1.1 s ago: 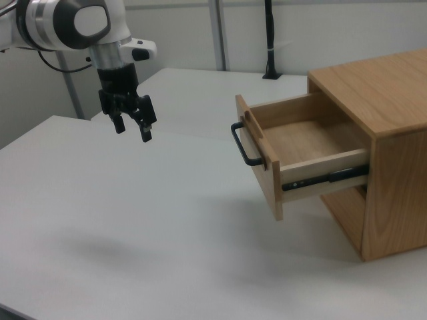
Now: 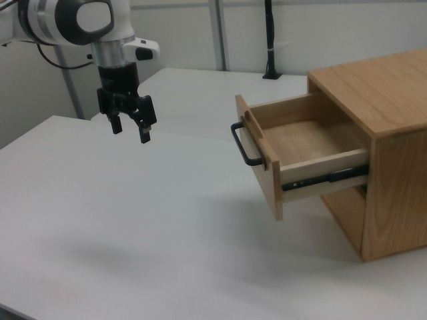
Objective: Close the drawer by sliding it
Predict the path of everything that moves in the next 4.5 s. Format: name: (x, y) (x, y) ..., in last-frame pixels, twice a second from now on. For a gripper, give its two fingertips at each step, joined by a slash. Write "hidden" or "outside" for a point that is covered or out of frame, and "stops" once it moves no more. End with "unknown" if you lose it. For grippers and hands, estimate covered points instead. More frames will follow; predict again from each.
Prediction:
wooden drawer with black handle: (302, 151) (302, 151) (302, 151) (305, 150) (312, 147) (319, 145) (326, 141) (333, 137) (339, 134) (339, 134)
black robot gripper: (117, 132)/(145, 141) (123, 137)/(139, 144) (141, 141)/(147, 145) (177, 143)/(180, 146) (222, 146)/(226, 149) (262, 147)/(267, 150) (271, 140)/(275, 143) (279, 133)/(284, 136) (276, 127)/(282, 130) (180, 124)/(200, 131)

